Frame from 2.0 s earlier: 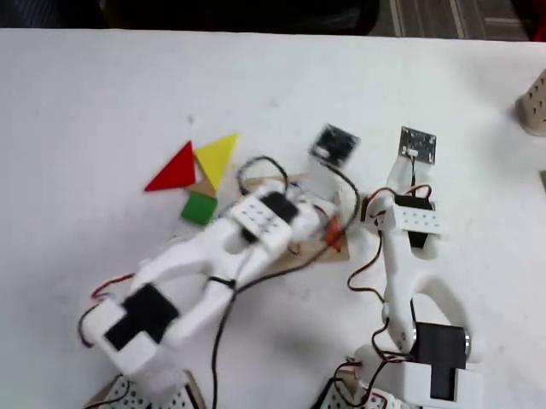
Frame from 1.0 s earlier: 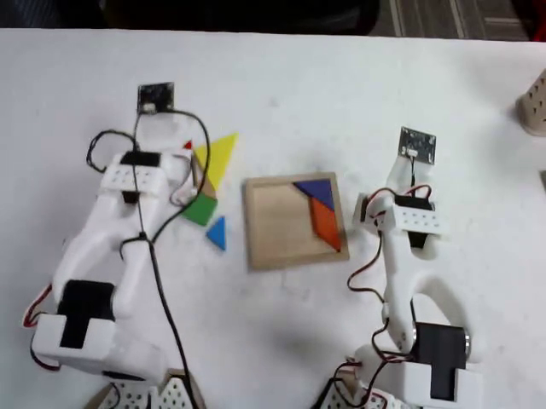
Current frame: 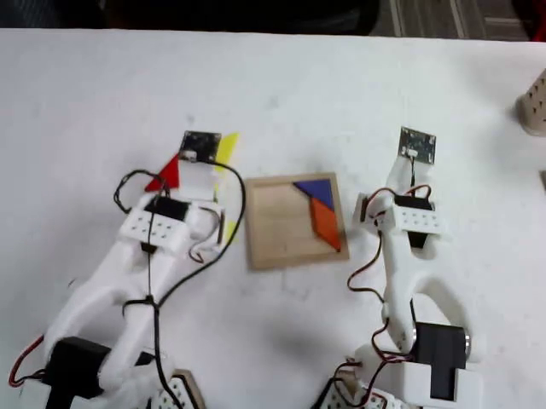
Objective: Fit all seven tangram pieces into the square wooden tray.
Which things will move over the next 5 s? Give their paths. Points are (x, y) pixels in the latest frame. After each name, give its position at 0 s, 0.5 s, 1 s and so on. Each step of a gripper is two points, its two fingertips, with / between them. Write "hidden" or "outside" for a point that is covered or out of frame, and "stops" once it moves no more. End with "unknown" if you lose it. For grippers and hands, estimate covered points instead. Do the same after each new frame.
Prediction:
small blue triangle: hidden hidden hidden hidden hidden (218, 233) (218, 235) (214, 241) (210, 248) (207, 252) (207, 253)
left gripper: (193, 218)/(215, 222) (195, 218)/(220, 222) (196, 215)/(223, 220) (198, 213)/(221, 218) (199, 212)/(222, 221) (194, 202)/(219, 212) (198, 201)/(221, 215) (197, 210)/(218, 224) (193, 220)/(213, 233) (191, 227)/(210, 239) (190, 230)/(210, 240)

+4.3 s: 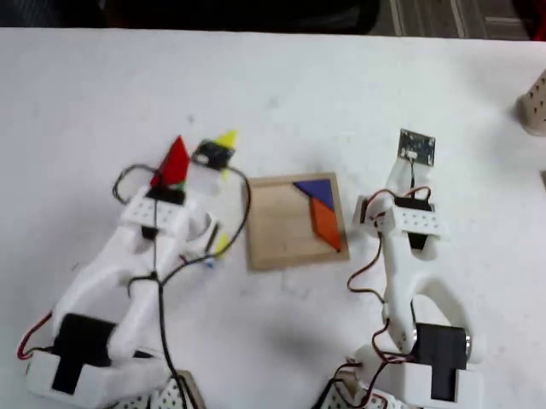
small blue triangle: (207, 251) (207, 253) (206, 254) (206, 256) hidden hidden hidden hidden hidden (271, 223) hidden
left gripper: (191, 226)/(211, 239) (191, 229)/(210, 239) (190, 231)/(209, 240) (189, 234)/(208, 241) (225, 223)/(244, 231) (261, 212)/(280, 222) (257, 210)/(276, 218) (256, 209)/(281, 219) (210, 202)/(233, 207) (161, 192)/(180, 191) (145, 179)/(160, 176)
right gripper: (385, 217)/(395, 219) (385, 217)/(395, 219) (385, 217)/(395, 219) (385, 217)/(395, 219) (395, 221)/(405, 223) (405, 224)/(415, 228) (405, 224)/(416, 228) (405, 224)/(415, 228) (373, 214)/(383, 215) (330, 207)/(340, 205) (274, 220)/(283, 216)

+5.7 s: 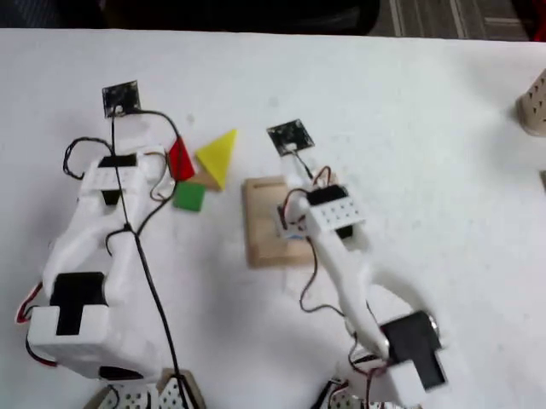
small blue triangle: (296, 230) (297, 231) (299, 207) (299, 208) hidden hidden hidden hidden (286, 214) stops
right gripper: (302, 218)/(311, 215) (317, 233)/(326, 230) (314, 222)/(323, 219) (315, 210)/(324, 207) (299, 209)/(309, 206) (306, 207)/(315, 204) (304, 205)/(313, 202) (298, 216)/(306, 210) (312, 221)/(321, 216) (315, 208)/(325, 206) (307, 201)/(316, 199)

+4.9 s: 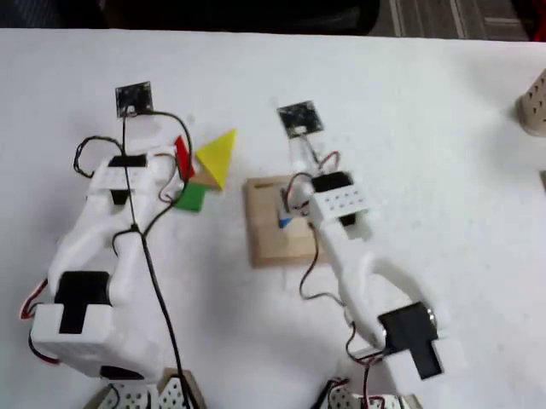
small blue triangle: (288, 214) hidden hidden (311, 216) stops
green square: (189, 196) (189, 196) (189, 196) (189, 196) (187, 200) (185, 204) (183, 209) (178, 223) (170, 240) (166, 243) (163, 244)
small tan triangle: (204, 180) (204, 180) (204, 180) (204, 180) (200, 183) (196, 187) (191, 192) (185, 206) (178, 225) (176, 230) (176, 232)
left gripper: (153, 179)/(168, 177) (153, 179)/(168, 177) (153, 179)/(168, 177) (155, 179)/(171, 178) (162, 179)/(181, 180) (169, 180)/(193, 182) (177, 181)/(206, 185) (175, 192)/(197, 198) (169, 209)/(191, 214) (164, 215)/(190, 218) (162, 218)/(191, 221)
right gripper: (307, 199)/(317, 197) (304, 209)/(314, 206) (317, 211)/(326, 209) (329, 208)/(339, 207) stops

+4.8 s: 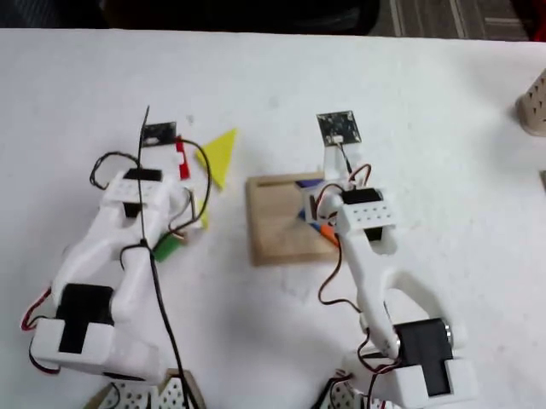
small blue triangle: (311, 216) (311, 216) (311, 216) (312, 217) (313, 219) (314, 222) (314, 228) (313, 235) stops
green square: (164, 244) (161, 245) (157, 247) (154, 249) (151, 251) (148, 253) (148, 253) (148, 253) hidden hidden (148, 253)
small tan triangle: (176, 232) (176, 233) (176, 234) hidden hidden hidden hidden (299, 205) (299, 205) (301, 208) (303, 212)
left gripper: (160, 216)/(191, 219) (164, 220)/(190, 223) (167, 223)/(188, 227) (196, 221)/(213, 227) (242, 216)/(255, 225) (288, 210)/(298, 223) (274, 205)/(291, 219) (260, 200)/(285, 214) (267, 201)/(281, 213) (272, 206)/(285, 219) (282, 216)/(293, 229)
right gripper: (331, 206)/(340, 205) (331, 207)/(340, 206) (331, 208)/(340, 207) (341, 212)/(351, 212) (358, 219)/(368, 218) (375, 225)/(385, 225) stops

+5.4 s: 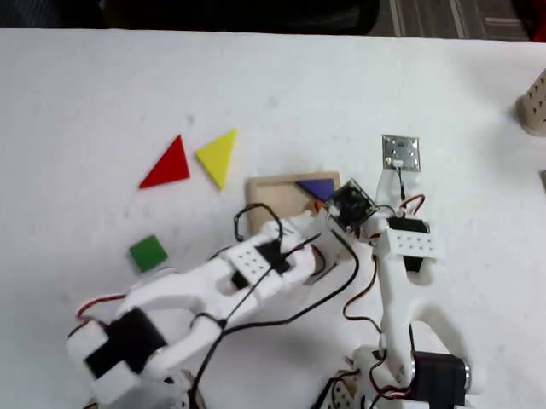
small blue triangle: hidden (313, 236) (313, 234) (312, 236) hidden hidden (294, 237) stops
small tan triangle: (305, 214) hidden (304, 213) hidden hidden hidden (293, 204) stops
left gripper: (306, 239)/(314, 250) (287, 226)/(295, 236) (282, 219)/(291, 230) (303, 225)/(311, 234) (297, 220)/(306, 229) (286, 214)/(296, 223) (265, 208)/(275, 214) (268, 204)/(278, 211) (274, 209)/(285, 217) (278, 214)/(288, 222) (270, 210)/(281, 216)
right gripper: (375, 228)/(386, 228) (375, 227)/(385, 227) (383, 225)/(393, 226) (436, 228)/(444, 235) (433, 227)/(440, 234) (429, 226)/(437, 233) (427, 225)/(435, 232) stops

